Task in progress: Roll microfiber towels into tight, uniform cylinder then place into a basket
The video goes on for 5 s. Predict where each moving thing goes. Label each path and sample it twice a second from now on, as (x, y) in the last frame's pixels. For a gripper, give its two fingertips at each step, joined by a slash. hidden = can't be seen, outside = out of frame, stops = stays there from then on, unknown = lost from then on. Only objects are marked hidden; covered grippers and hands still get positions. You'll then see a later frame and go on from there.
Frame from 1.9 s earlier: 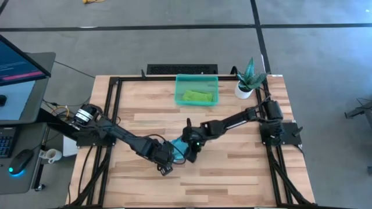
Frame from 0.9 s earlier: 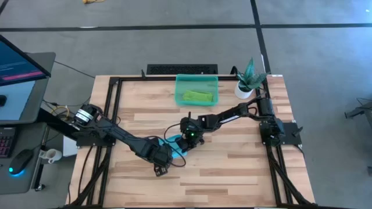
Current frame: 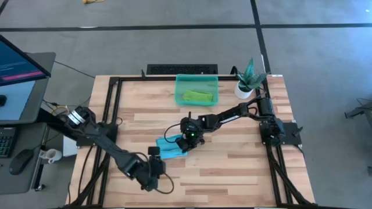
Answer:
robot's left gripper: (164, 163)/(164, 169) (163, 151)/(164, 157) (161, 151)/(162, 157) (160, 152)/(161, 157) (161, 151)/(162, 157) (162, 152)/(163, 157) (162, 151)/(163, 157) (166, 153)/(167, 159) (173, 152)/(174, 158) (168, 148)/(169, 154) (168, 146)/(170, 152)
robot's right gripper: (184, 152)/(185, 151) (184, 154)/(184, 154) (183, 159)/(185, 158) (183, 159)/(187, 156) (190, 158)/(191, 151) (182, 164)/(181, 156) (181, 153)/(182, 148) stops

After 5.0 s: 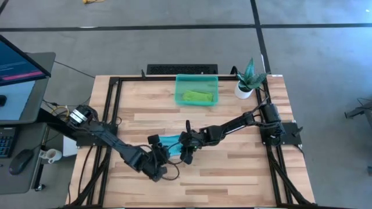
robot's right gripper: (182, 154)/(184, 151) (182, 154)/(183, 151) (181, 156)/(183, 152) (182, 159)/(184, 151) (190, 159)/(191, 150) (190, 166)/(189, 156) (187, 160)/(184, 153) (184, 155)/(183, 147) (183, 150)/(182, 142) (182, 151)/(183, 146) (181, 152)/(182, 151)

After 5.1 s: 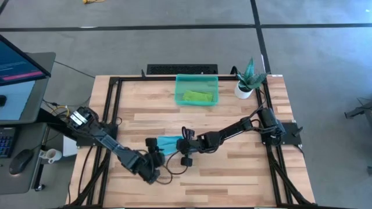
blue microfiber towel: (171, 145) (171, 145) (171, 145) (172, 150) (173, 155) (175, 166) (178, 173) (178, 168) (179, 165) stops
robot's left gripper: (164, 149)/(165, 155) (162, 150)/(162, 156) (158, 148)/(159, 153) (158, 146)/(158, 151) (158, 147)/(158, 150) (161, 181)/(161, 181) (162, 182)/(163, 183) (163, 176)/(163, 177) (160, 168)/(160, 169) (154, 168)/(155, 169) (172, 169)/(172, 170)
robot's right gripper: (181, 152)/(181, 151) (181, 152)/(181, 151) (181, 153)/(181, 152) (181, 154)/(181, 152) (182, 156)/(182, 155) (191, 185)/(191, 183) (188, 175)/(189, 174) (187, 168)/(187, 167) (187, 166)/(188, 166) stops

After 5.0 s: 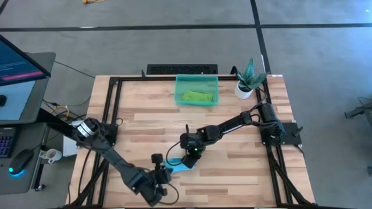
robot's left gripper: (171, 169)/(171, 170) (168, 165)/(168, 165) (167, 165)/(167, 165) (167, 165)/(167, 165) (168, 166)/(168, 166) (169, 166)/(169, 166) (169, 165)/(169, 165) (170, 165)/(170, 165) (168, 160)/(168, 160) (163, 164)/(163, 164) (156, 156)/(156, 156)
robot's right gripper: (189, 164)/(189, 163) (188, 165)/(188, 164) (186, 168)/(187, 164) (189, 166)/(191, 161) (191, 182)/(188, 174) (185, 177)/(183, 169) (184, 169)/(184, 162) (182, 169)/(181, 161) stops

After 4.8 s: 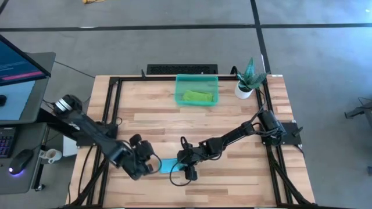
robot's left gripper: (154, 153)/(154, 153) (163, 165)/(163, 165) (167, 156)/(167, 159) (163, 155)/(165, 160) (164, 163)/(166, 168) (165, 166)/(166, 169) stops
robot's right gripper: (182, 171)/(181, 164) (181, 171)/(180, 163) (181, 171)/(180, 163) (180, 170)/(180, 163) (180, 170)/(180, 163) (180, 170)/(180, 163) (179, 170)/(179, 162) (180, 171)/(179, 163) (188, 168)/(187, 160) (201, 162)/(200, 155) (208, 161)/(207, 154)

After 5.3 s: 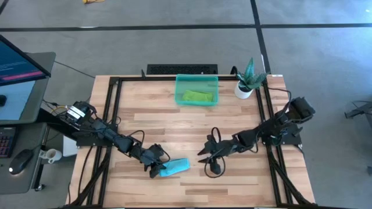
blue microfiber towel: (174, 167) (174, 167) (174, 167) (174, 167) (174, 168) (174, 168) (174, 168) (180, 163) (187, 149) (192, 129) (195, 109)
robot's left gripper: (164, 166)/(164, 167) (164, 166)/(164, 167) (164, 166)/(164, 167) (164, 166)/(164, 167) (164, 166)/(164, 167) (165, 166)/(165, 167) (166, 165)/(166, 166) (172, 162)/(172, 163) (180, 148)/(180, 149) (184, 127)/(184, 127) (187, 105)/(187, 105)
robot's right gripper: (198, 162)/(198, 155) (193, 162)/(193, 154) (185, 157)/(186, 148) (180, 164)/(180, 155) (182, 167)/(183, 159) (182, 168)/(182, 163) (183, 168)/(183, 167) (186, 165)/(186, 164) (194, 149)/(194, 148) (195, 129)/(195, 128) (198, 107)/(198, 106)

